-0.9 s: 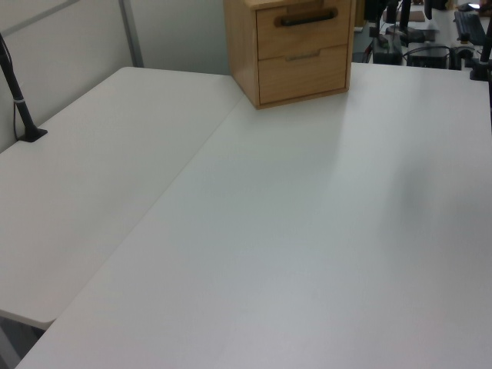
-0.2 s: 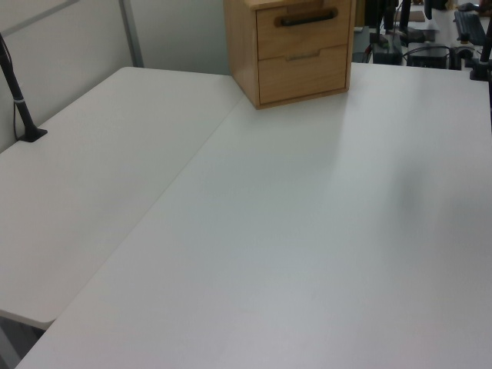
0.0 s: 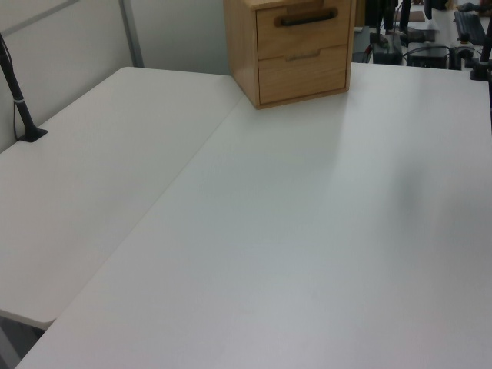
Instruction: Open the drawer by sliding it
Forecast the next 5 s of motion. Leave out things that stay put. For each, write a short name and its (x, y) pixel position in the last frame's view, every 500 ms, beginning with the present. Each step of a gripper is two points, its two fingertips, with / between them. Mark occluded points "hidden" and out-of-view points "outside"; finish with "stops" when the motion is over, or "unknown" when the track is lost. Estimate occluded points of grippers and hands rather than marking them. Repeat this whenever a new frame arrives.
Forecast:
gripper: (388, 29)/(375, 42) (360, 13)/(364, 29) (313, 11)/(318, 36) (306, 8)/(307, 33) (309, 13)/(311, 29) (309, 18)/(309, 24) (307, 14)/(307, 18) (319, 16)/(320, 18) (323, 10)/(324, 19) (320, 14)/(321, 23) (316, 17)/(317, 25)

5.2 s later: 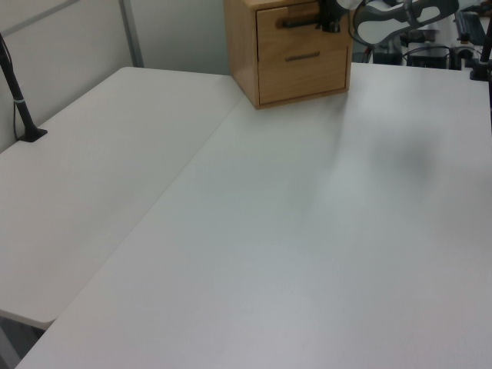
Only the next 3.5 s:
wooden drawer with black handle: (294, 22) (294, 22) (296, 25) (302, 32) (308, 37) stops
gripper: (315, 19)/(317, 27) (314, 20)/(315, 25) (317, 23)/(318, 28) (324, 33)/(325, 38) (329, 30)/(330, 33) (338, 36)/(340, 41) (356, 42)/(353, 59) (374, 58)/(363, 73)

